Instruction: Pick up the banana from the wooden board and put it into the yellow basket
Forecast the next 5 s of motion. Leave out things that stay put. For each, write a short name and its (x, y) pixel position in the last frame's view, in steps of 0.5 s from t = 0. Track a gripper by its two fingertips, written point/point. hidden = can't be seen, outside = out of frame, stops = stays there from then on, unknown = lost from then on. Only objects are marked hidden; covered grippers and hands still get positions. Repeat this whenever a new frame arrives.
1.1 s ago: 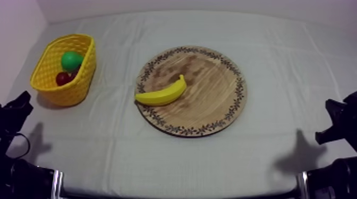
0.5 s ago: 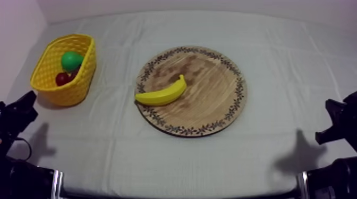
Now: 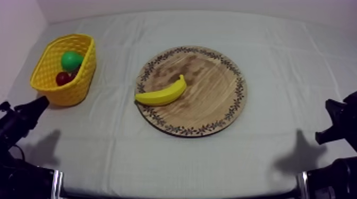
yellow banana: (162, 95) (162, 95) (162, 95) (162, 95) (162, 95) (162, 95) (162, 95) (162, 95) (162, 84) (161, 69) (161, 53)
robot's left gripper: (49, 102)/(49, 102) (49, 76)/(49, 76) (107, 35)/(107, 35) (142, 36)/(142, 36) (138, 17)/(151, 33) (139, 36)/(157, 61) (143, 73)/(159, 98) (149, 85)/(163, 111) (160, 90)/(169, 106) (157, 92)/(163, 101) (158, 52)/(169, 60)

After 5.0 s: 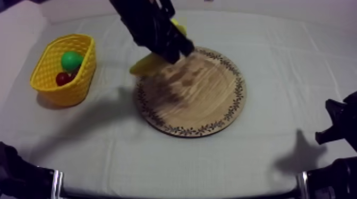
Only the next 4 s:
yellow banana: (161, 53) (131, 39) (67, 38) (44, 34) (58, 58) (66, 69) stops
robot's left gripper: (158, 52)/(169, 60) (127, 37)/(140, 39) (68, 37)/(78, 35) (42, 34)/(52, 31) (55, 57)/(65, 55) (49, 63)/(76, 60) (39, 59)/(60, 56) (34, 84)/(39, 84) (31, 103)/(31, 103)

